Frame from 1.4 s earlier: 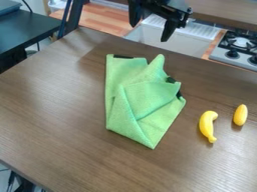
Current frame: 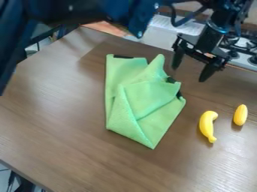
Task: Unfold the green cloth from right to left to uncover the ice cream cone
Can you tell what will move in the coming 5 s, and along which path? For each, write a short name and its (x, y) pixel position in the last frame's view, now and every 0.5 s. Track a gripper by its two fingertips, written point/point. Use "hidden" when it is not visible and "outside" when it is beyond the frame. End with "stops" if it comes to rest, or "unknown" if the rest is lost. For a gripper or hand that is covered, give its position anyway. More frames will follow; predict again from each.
green cloth: (141, 99) (141, 99) (141, 99) (141, 99) (141, 100) (141, 98) (139, 98) (139, 97) (134, 93) (126, 88) (117, 89)
black robot gripper: (174, 69)/(201, 82) (173, 74)/(200, 87) (167, 78)/(193, 89) (169, 81)/(183, 86) (168, 84)/(175, 86) (159, 67)/(164, 68) (135, 55)/(140, 56) (115, 54)/(120, 56) (110, 42)/(116, 45) (100, 31)/(105, 34) (87, 28)/(92, 31)

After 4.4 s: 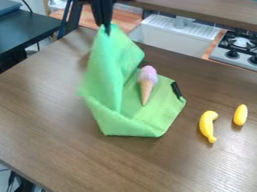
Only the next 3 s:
green cloth: (128, 88) (119, 89) (115, 92) (109, 93) (104, 97) (99, 102) (96, 105)
black robot gripper: (103, 31)/(108, 34) (90, 29)/(95, 32) (75, 40)/(80, 43) (56, 47)/(61, 49) (40, 44)/(55, 49) (25, 41)/(54, 50) (16, 40)/(53, 51)

